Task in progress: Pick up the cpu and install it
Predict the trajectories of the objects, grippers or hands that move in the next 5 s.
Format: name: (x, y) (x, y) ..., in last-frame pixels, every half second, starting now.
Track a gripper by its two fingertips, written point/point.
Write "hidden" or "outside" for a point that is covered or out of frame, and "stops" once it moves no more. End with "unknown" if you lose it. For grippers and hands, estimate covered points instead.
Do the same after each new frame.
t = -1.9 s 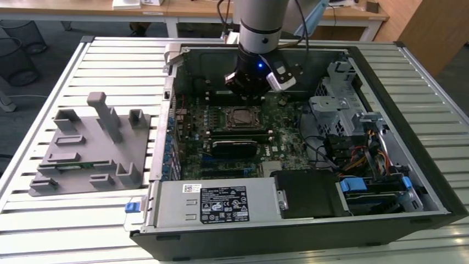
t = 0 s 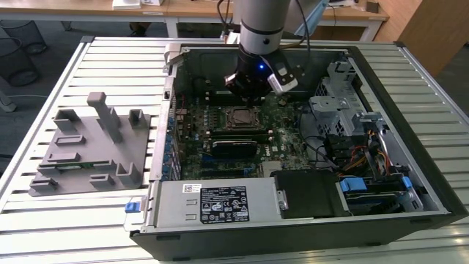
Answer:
gripper: (248, 111)/(248, 111) (248, 113)/(248, 113) (248, 114)/(248, 114) (249, 112)/(248, 112) (249, 113)/(249, 113) (249, 115)/(249, 115) (250, 118)/(250, 118) stops

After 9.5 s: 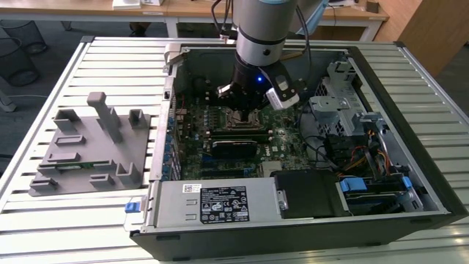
gripper: (243, 123)/(242, 123) (242, 124)/(242, 124) (240, 124)/(240, 124) (238, 126)/(238, 126) (236, 127)/(235, 127) (235, 129)/(235, 129) stops

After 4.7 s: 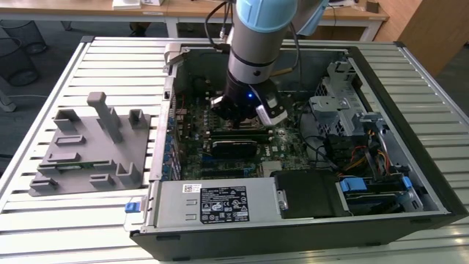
gripper: (234, 131)/(234, 131) (233, 132)/(232, 132) (230, 132)/(230, 132) (230, 133)/(229, 133) (229, 134)/(229, 134) (227, 133)/(227, 133) stops

